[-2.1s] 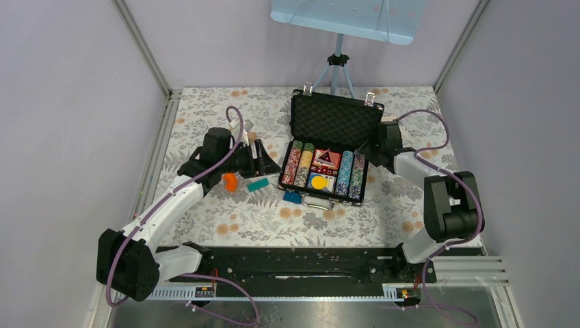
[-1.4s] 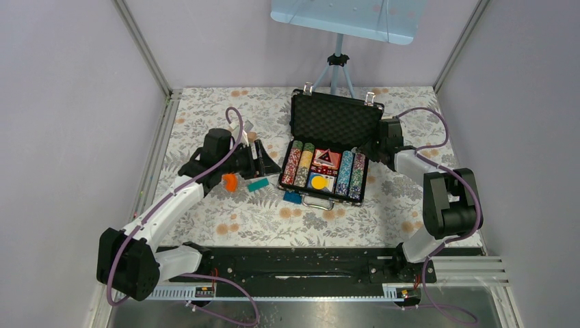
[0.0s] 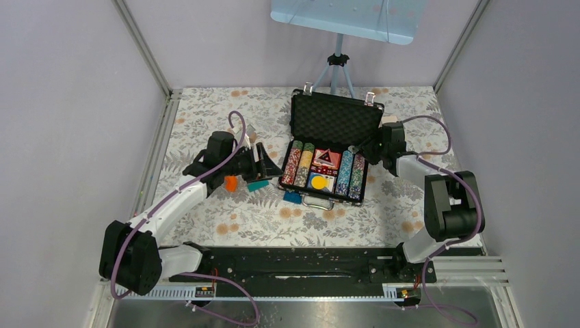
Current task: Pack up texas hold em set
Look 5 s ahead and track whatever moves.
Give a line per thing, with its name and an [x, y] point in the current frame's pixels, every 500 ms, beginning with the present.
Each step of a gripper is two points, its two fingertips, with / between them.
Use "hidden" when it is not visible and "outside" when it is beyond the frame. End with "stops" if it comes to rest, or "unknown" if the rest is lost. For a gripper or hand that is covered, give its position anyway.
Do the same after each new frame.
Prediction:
grey poker chip: [352, 149] [352, 149] [352, 149] [352, 148] [352, 148] [356, 148] [364, 148] [359, 163] [355, 176] [355, 181] hidden
robot's left gripper: [273, 176]/[283, 173] [273, 177]/[283, 173] [273, 177]/[284, 174] [274, 178]/[284, 174] [274, 178]/[284, 174] [274, 178]/[284, 174] [272, 178]/[282, 175] [263, 163]/[274, 160] stops
robot's right gripper: [356, 145]/[362, 152] [355, 146]/[360, 155] [353, 146]/[357, 155] [352, 144]/[356, 153] [355, 149]/[355, 150] [359, 149]/[359, 149] [367, 149]/[367, 149] [363, 163]/[363, 163] [356, 176]/[356, 176] [359, 186]/[359, 186] [359, 186]/[359, 186]

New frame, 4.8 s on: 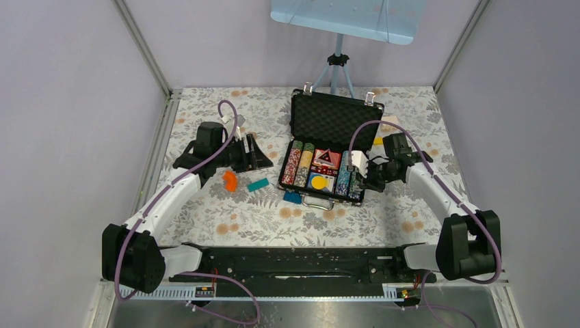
robot's right gripper: [359, 186]/[359, 186] [357, 183]/[357, 183] [357, 182]/[357, 182] [360, 187]/[360, 187] [360, 188]/[360, 188] [358, 189]/[358, 189] [357, 191]/[357, 191] [356, 193]/[356, 190] [357, 190]/[357, 185] [344, 133]/[357, 124] [349, 76]/[353, 76]

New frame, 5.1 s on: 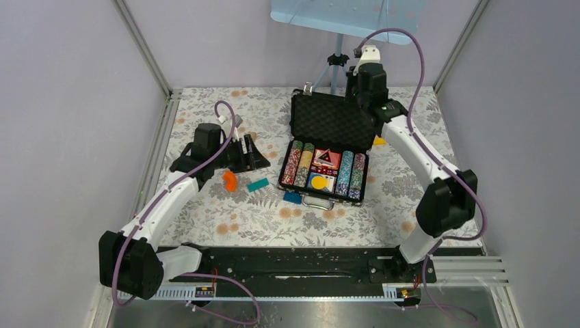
black poker case: [330, 149] [329, 149] [326, 164] [324, 171] stops
robot's left gripper: [258, 165]/[269, 163] [255, 167]/[267, 165] [253, 167]/[265, 164] [253, 165]/[265, 163] [277, 171]/[289, 170] [264, 187]/[273, 185] [268, 191]/[275, 188] [267, 186]/[274, 184] [303, 158]/[304, 158] [315, 172]/[315, 172] [314, 178]/[314, 178]
robot's right gripper: [348, 86]/[349, 86] [347, 97]/[347, 97] [349, 138]/[349, 138] [362, 168]/[362, 168] [365, 180]/[365, 180] [348, 189]/[348, 189] [338, 194]/[338, 194] [348, 197]/[348, 197] [350, 199]/[350, 199] [348, 201]/[348, 201] [340, 202]/[340, 202]

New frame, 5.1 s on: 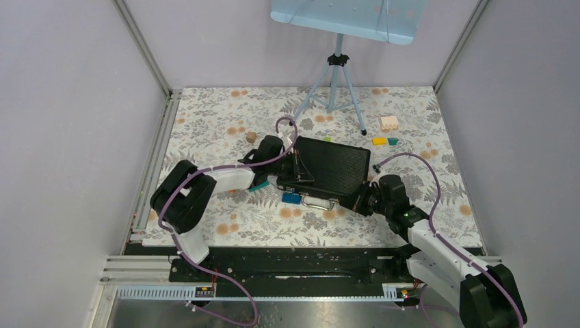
blue rectangular block: [292, 198] [292, 198] [292, 198] [292, 198] [292, 198] [292, 198] [292, 198] [292, 198] [291, 198] [284, 206] [275, 221]
robot's left gripper: [313, 179]/[314, 179] [314, 180]/[314, 180] [311, 179]/[311, 179] [297, 173]/[297, 173] [287, 173]/[287, 173] stops
robot's right gripper: [341, 203]/[341, 203] [347, 213]/[347, 213] [352, 200]/[352, 200] [332, 191]/[332, 191] [308, 187]/[308, 187] [299, 202]/[299, 202] [295, 205]/[295, 205] [293, 203]/[293, 203] [295, 196]/[295, 196] [292, 199]/[292, 199] [279, 221]/[279, 221]

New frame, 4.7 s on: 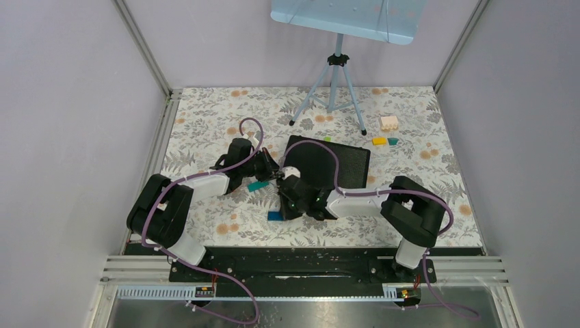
robot's left gripper: [286, 173]/[287, 173] [287, 173]/[287, 173] [287, 173]/[287, 173] [287, 173]/[287, 173] [287, 173]/[287, 173] [287, 173]/[287, 173] [287, 173]/[287, 173] [287, 173]/[287, 173] [287, 173]/[287, 173] [283, 168]/[283, 168] [253, 154]/[266, 152]
robot's right gripper: [281, 213]/[281, 213] [280, 209]/[280, 209] [287, 184]/[287, 184] [278, 186]/[278, 186] [283, 199]/[283, 199] [296, 199]/[296, 199] [301, 201]/[301, 201] [285, 193]/[285, 193] [293, 197]/[293, 197] [314, 175]/[315, 175] [347, 186]/[366, 189]

